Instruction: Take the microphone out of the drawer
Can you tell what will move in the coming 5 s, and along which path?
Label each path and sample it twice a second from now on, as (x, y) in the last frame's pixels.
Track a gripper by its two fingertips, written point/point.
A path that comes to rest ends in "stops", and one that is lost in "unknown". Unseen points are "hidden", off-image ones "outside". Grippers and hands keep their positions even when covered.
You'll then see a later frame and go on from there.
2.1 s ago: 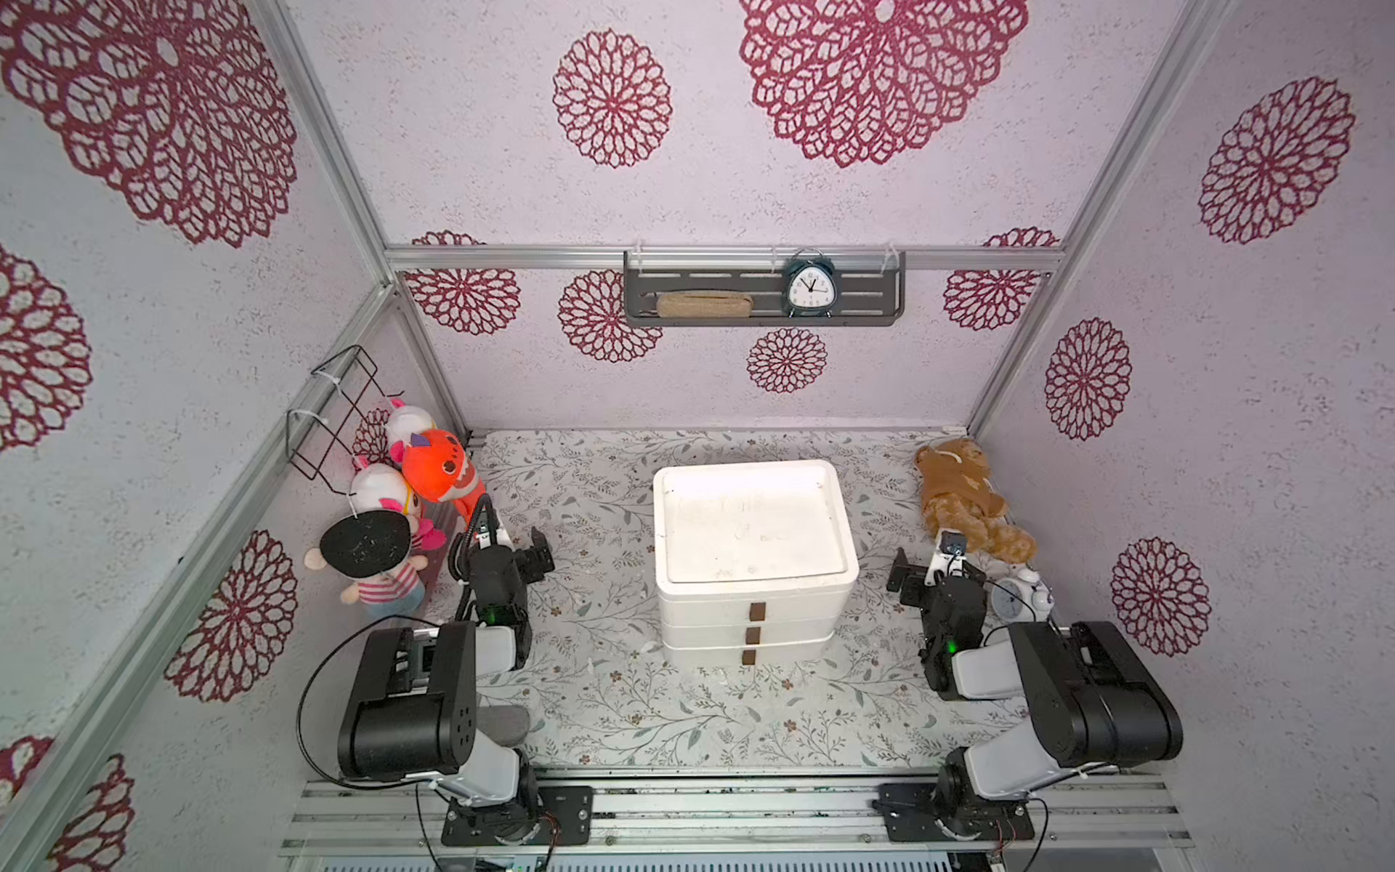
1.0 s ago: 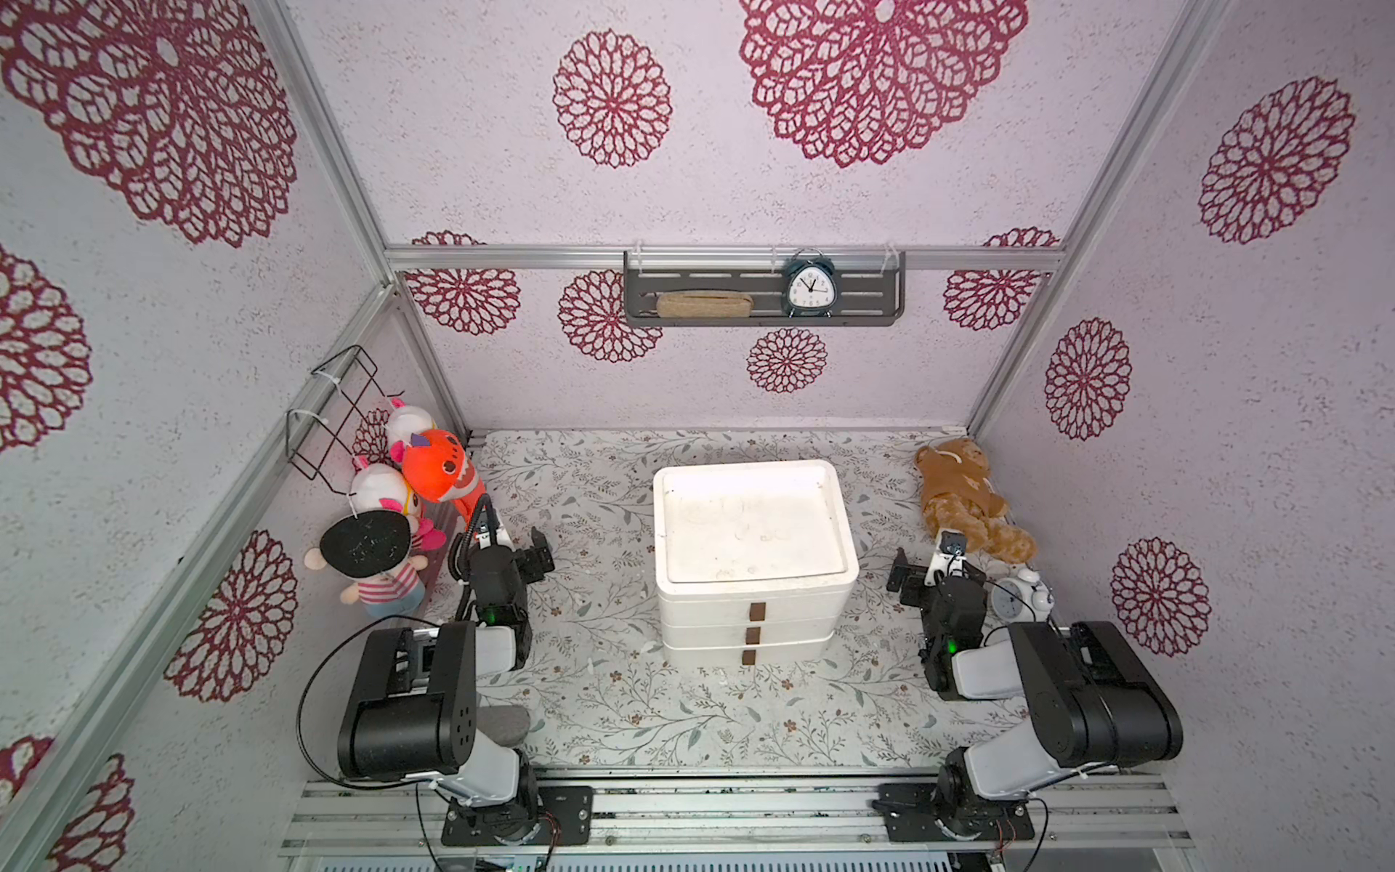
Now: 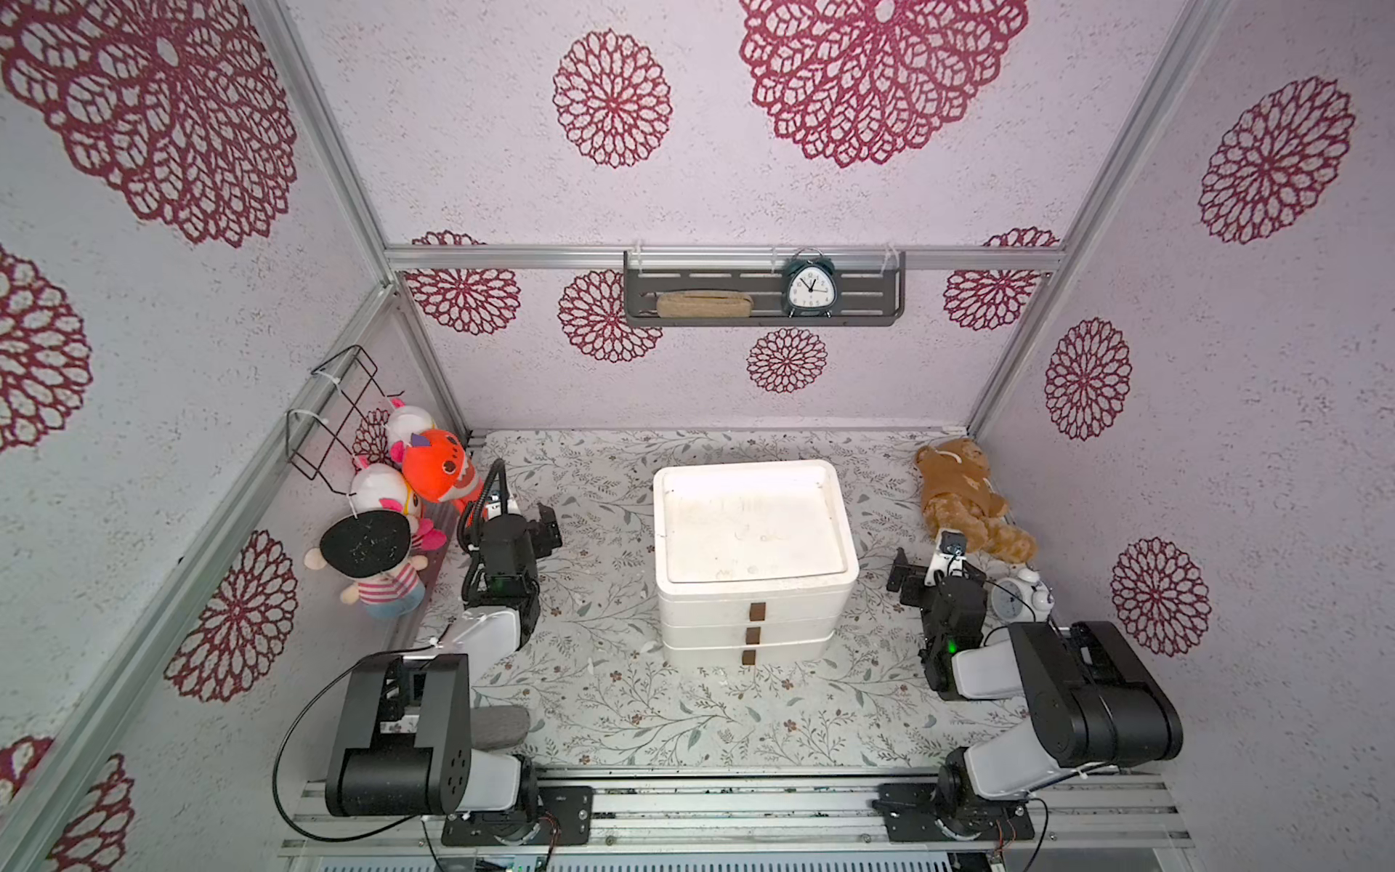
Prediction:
white plastic drawer unit: (754, 560) (754, 560) (754, 560) (754, 560) (754, 560) (755, 553) (755, 530) (753, 511) (750, 505) stops
robot's left gripper: (485, 521)/(540, 508) (482, 523)/(541, 500) (513, 557)/(575, 541) (567, 601)/(628, 601) (611, 631)/(670, 647) (639, 607)/(696, 625) (645, 556)/(698, 572) (658, 530)/(708, 543) (650, 537)/(700, 544) (660, 556)/(702, 548) (662, 549)/(693, 534)
robot's right gripper: (902, 553)/(959, 562) (901, 553)/(958, 562) (917, 497)/(978, 509) (882, 457)/(939, 459) (820, 466)/(865, 461) (794, 472)/(835, 465) (801, 467)/(844, 460) (806, 473)/(849, 467) (816, 432)/(865, 427) (801, 442)/(840, 434) (781, 440)/(813, 429)

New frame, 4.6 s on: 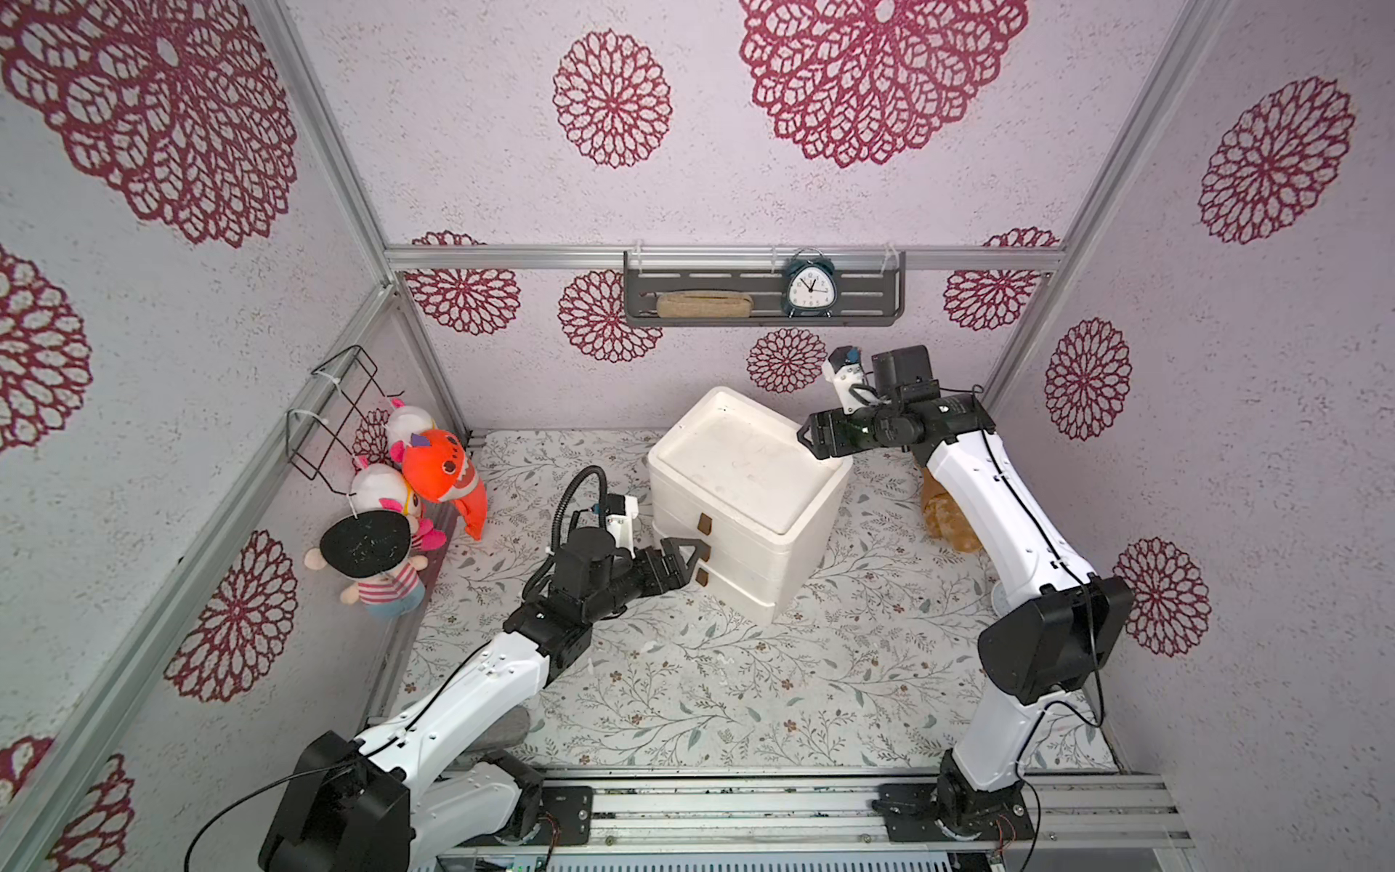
white plastic drawer unit: (750, 504) (747, 500) (746, 496) (753, 497) (776, 515) stops
robot's left gripper: (661, 554)/(700, 544) (663, 548)/(692, 532) (673, 541)/(693, 520) (656, 521)/(669, 499) (678, 514)/(679, 495) (709, 518)/(710, 501) (713, 516)/(713, 501) (716, 515)/(716, 503) (718, 515)/(718, 508) (718, 513)/(718, 511) (704, 516)/(705, 515)
robot's right gripper: (799, 437)/(837, 429) (781, 441)/(811, 430) (787, 438)/(795, 435) (801, 446)/(811, 442) (833, 473)/(843, 471) stops

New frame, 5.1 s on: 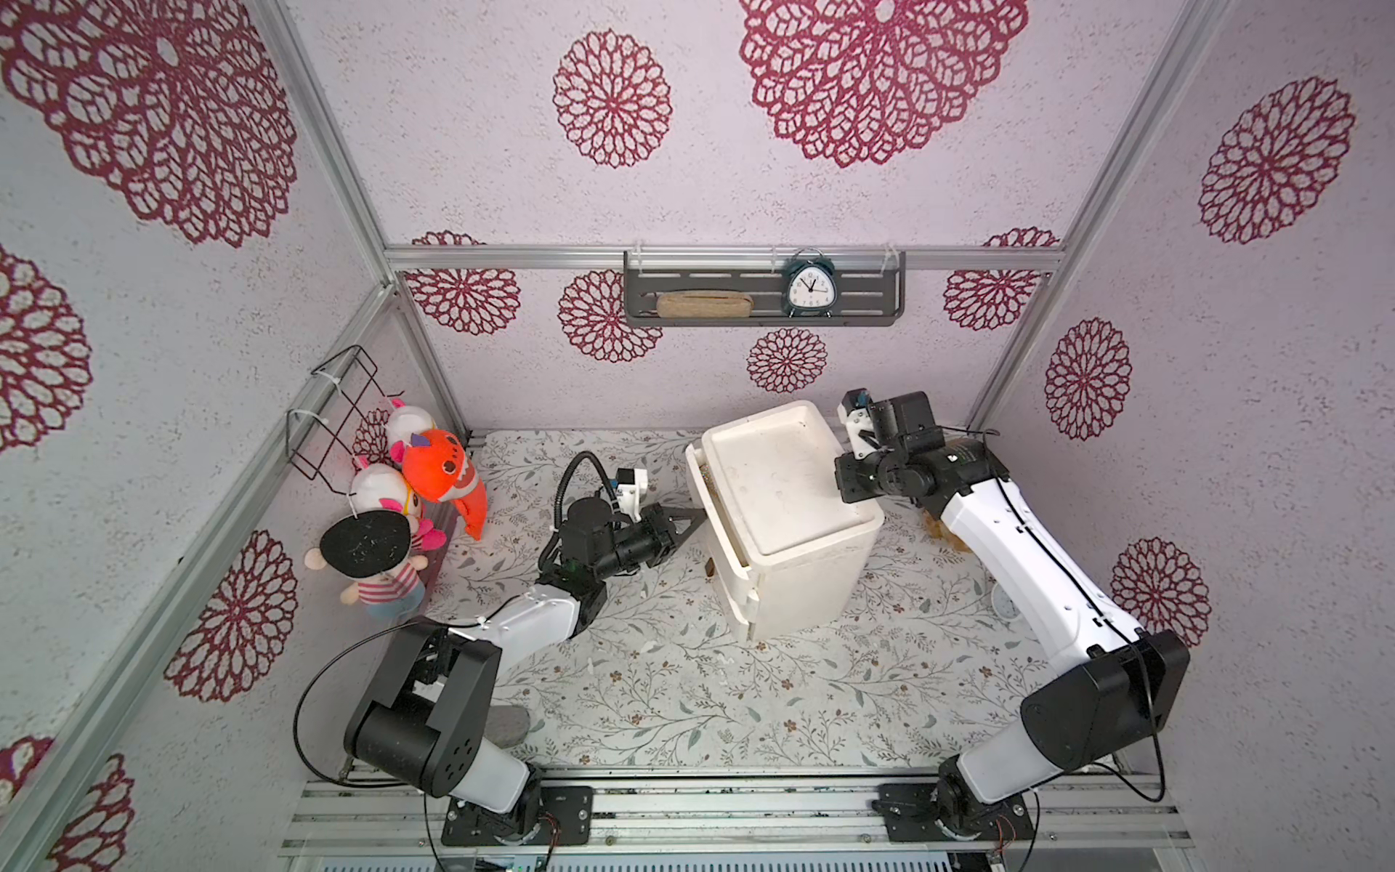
robot's left gripper: (703, 517)/(704, 515) (681, 528)/(683, 526) (665, 538)/(667, 536) (639, 542)/(673, 522) (624, 518)/(668, 495) (603, 531)/(650, 506) (541, 542)/(585, 509) (528, 550)/(570, 515) (530, 550)/(571, 516) (533, 549)/(573, 514) (541, 527)/(577, 494)
robot's right gripper: (843, 474)/(853, 471) (868, 469)/(878, 467) (866, 468)/(876, 466) (867, 468)/(877, 466) (857, 467)/(873, 462) (796, 426)/(847, 402) (693, 482)/(727, 450) (693, 520)/(712, 499) (705, 538)/(724, 515) stops

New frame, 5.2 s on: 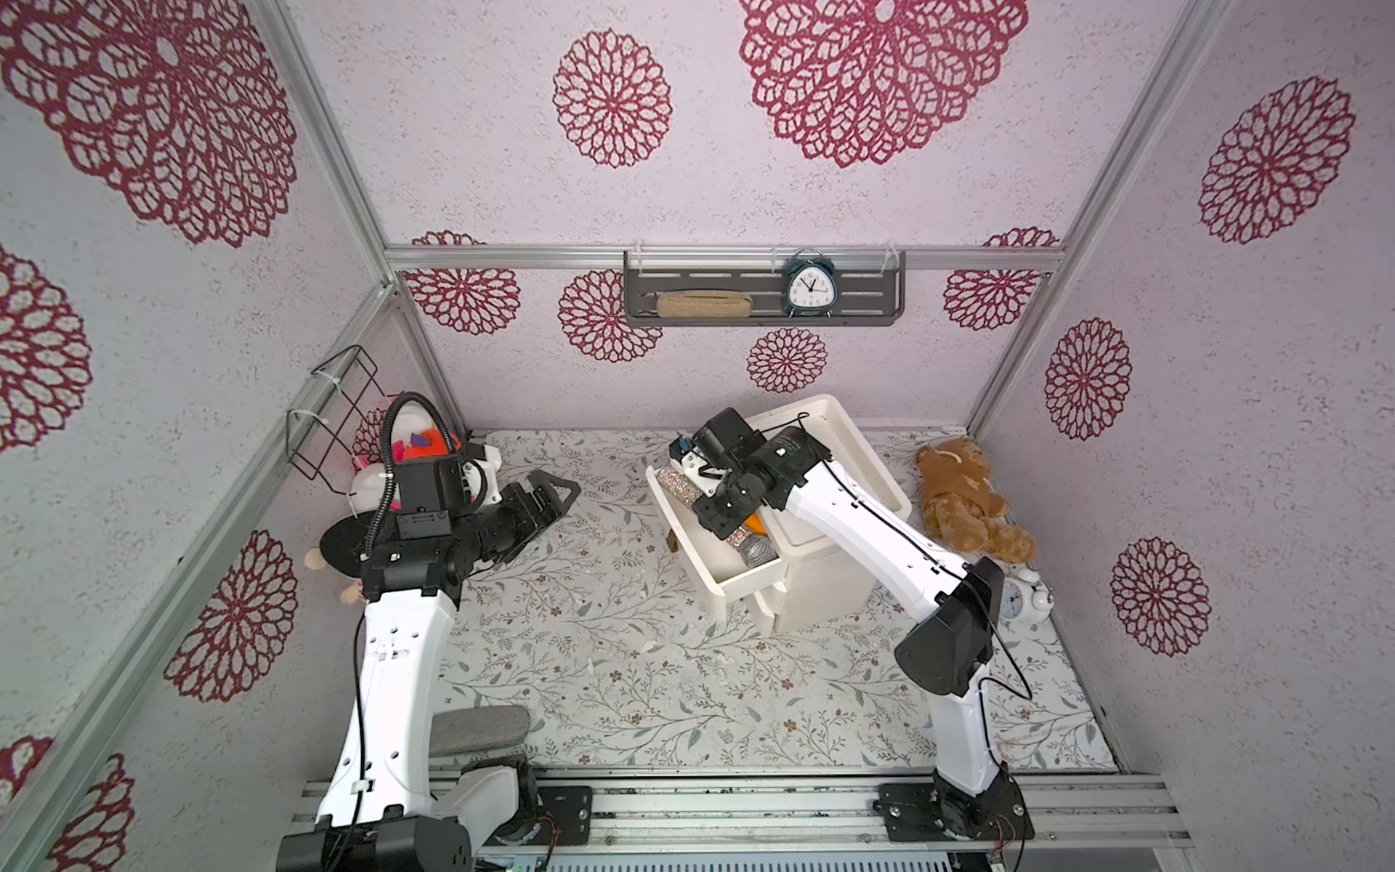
glittery silver microphone: (715, 517) (708, 473) (701, 462) (681, 469) (650, 517) (595, 565) (581, 592) (575, 602) stops
robot's left gripper: (544, 520)/(579, 488) (550, 501)/(585, 474) (541, 481)/(577, 454) (512, 481)/(548, 447) (479, 493)/(513, 452) (466, 496)/(499, 454) (476, 505)/(508, 465) stops
robot's right gripper: (706, 522)/(723, 507) (699, 481)/(717, 467) (689, 467)/(706, 454) (669, 475)/(686, 459) (638, 524)/(653, 509) (586, 570)/(602, 556) (570, 598)/(587, 587) (566, 604)/(583, 594) (562, 605)/(590, 588) (545, 581)/(587, 549) (544, 522)/(590, 486)

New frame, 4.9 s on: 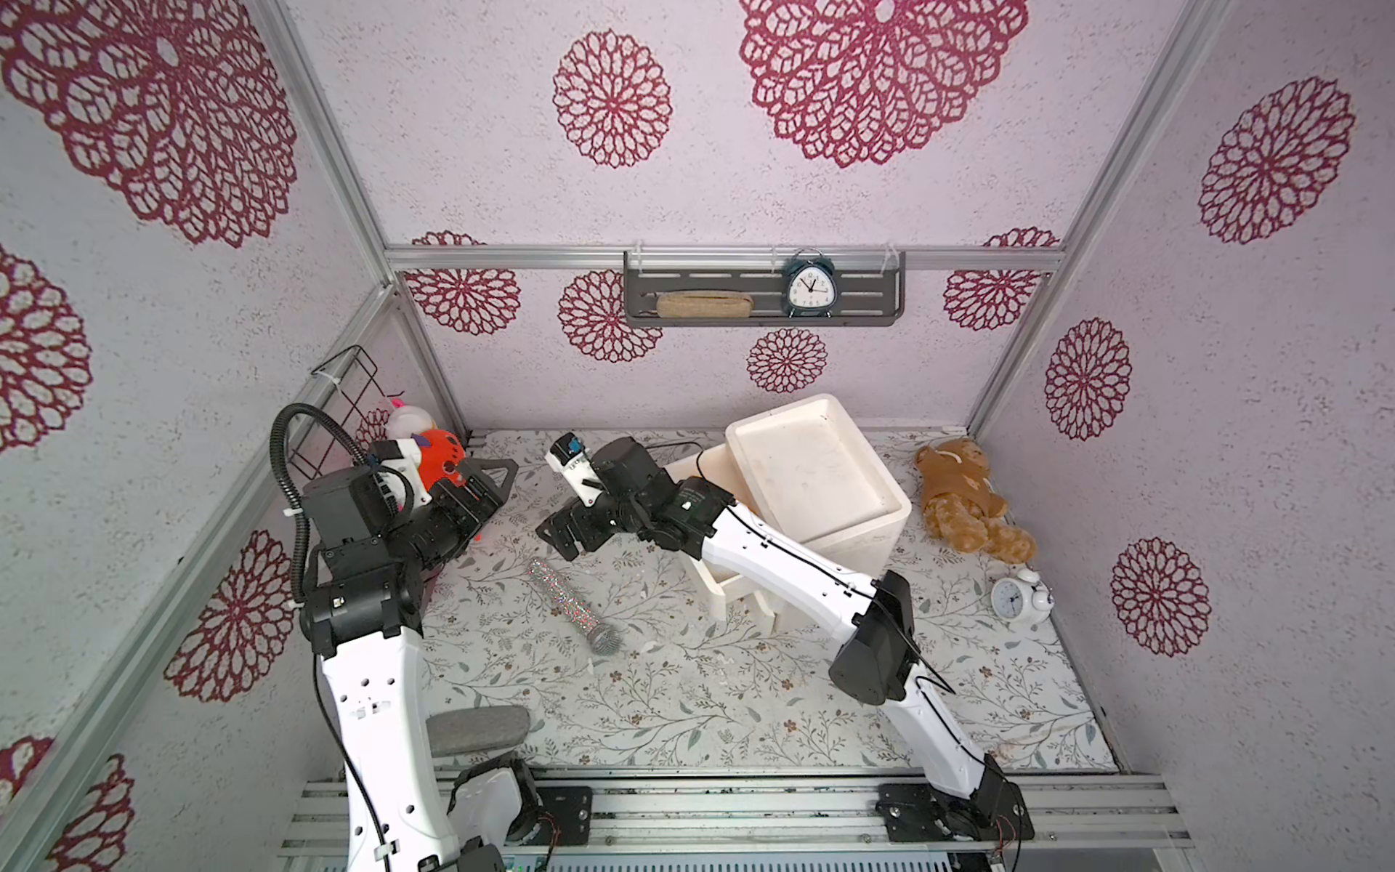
robot's left gripper: (484, 502)/(514, 464) (508, 497)/(541, 461) (587, 480)/(628, 444) (647, 456)/(690, 418) (671, 465)/(724, 460) (684, 476)/(726, 506) (707, 483)/(730, 523) (736, 483)/(748, 529) (741, 511)/(747, 547) (751, 509)/(753, 529) (744, 503)/(745, 524)
robot's right gripper: (542, 529)/(587, 494) (597, 463)/(649, 426) (731, 439)/(788, 414) (806, 441)/(868, 422) (835, 445)/(899, 427) (844, 444)/(908, 429) (844, 449)/(908, 433) stops

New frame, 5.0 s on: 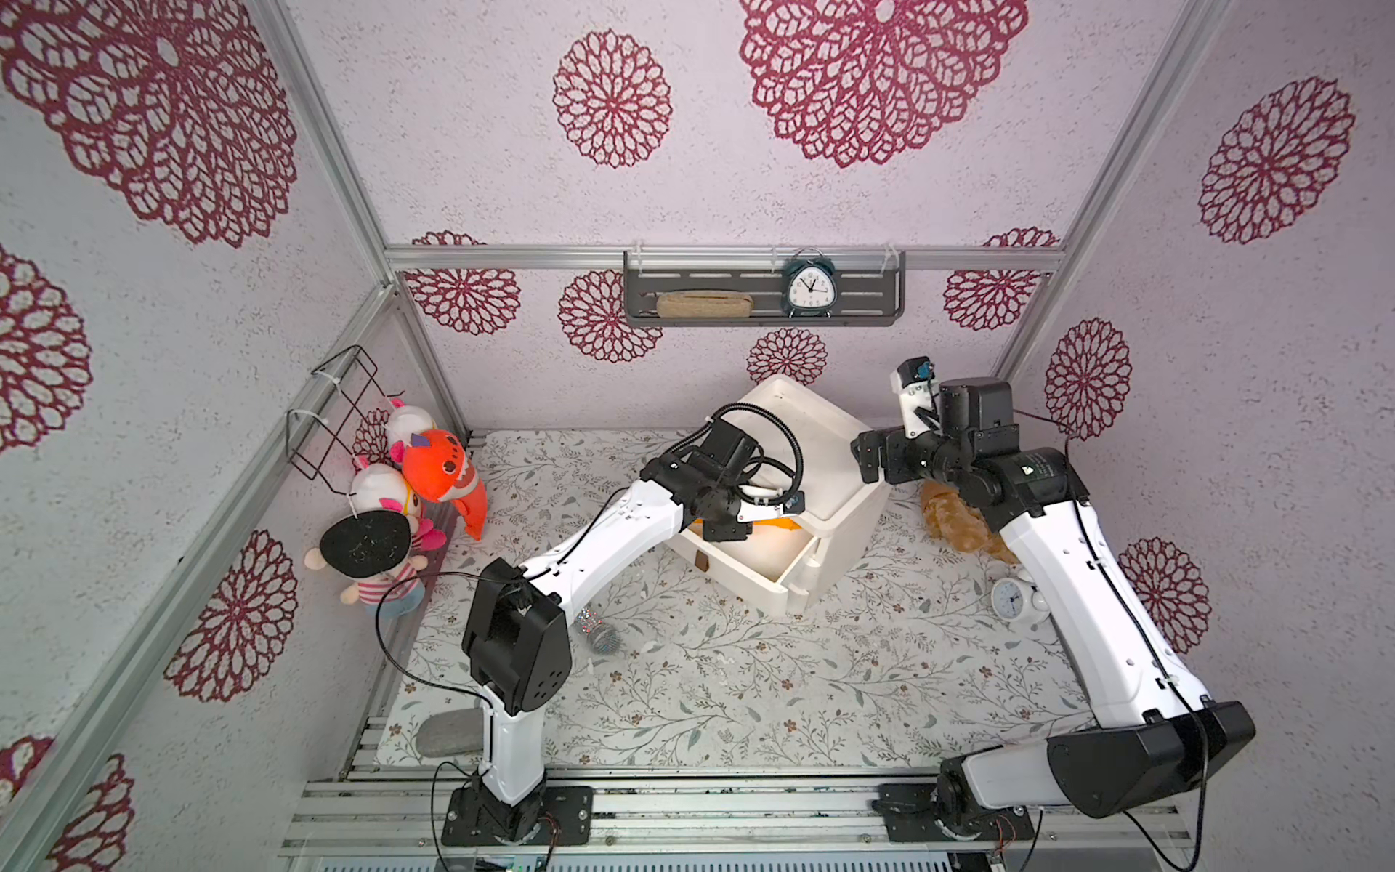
orange microphone: (735, 523) (726, 517) (715, 493) (685, 473) (653, 470) (616, 533) (578, 595) (557, 631) stops
robot's left gripper: (744, 503)/(745, 524) (742, 497)/(738, 517) (730, 488)/(724, 507) (701, 480)/(695, 501) (640, 462)/(650, 484) (582, 523)/(604, 529) (550, 599)/(570, 590) (534, 630)/(550, 615) (544, 624)/(558, 609) (543, 616)/(558, 602) (539, 616)/(562, 594)
robot's right gripper: (855, 447)/(917, 435) (850, 451)/(910, 440) (847, 450)/(904, 441) (846, 452)/(903, 443) (844, 452)/(900, 443) (843, 451)/(898, 443) (836, 430)/(890, 422) (830, 434)/(868, 426) (844, 441)/(858, 438) (862, 460)/(872, 458) (870, 478)/(880, 476)

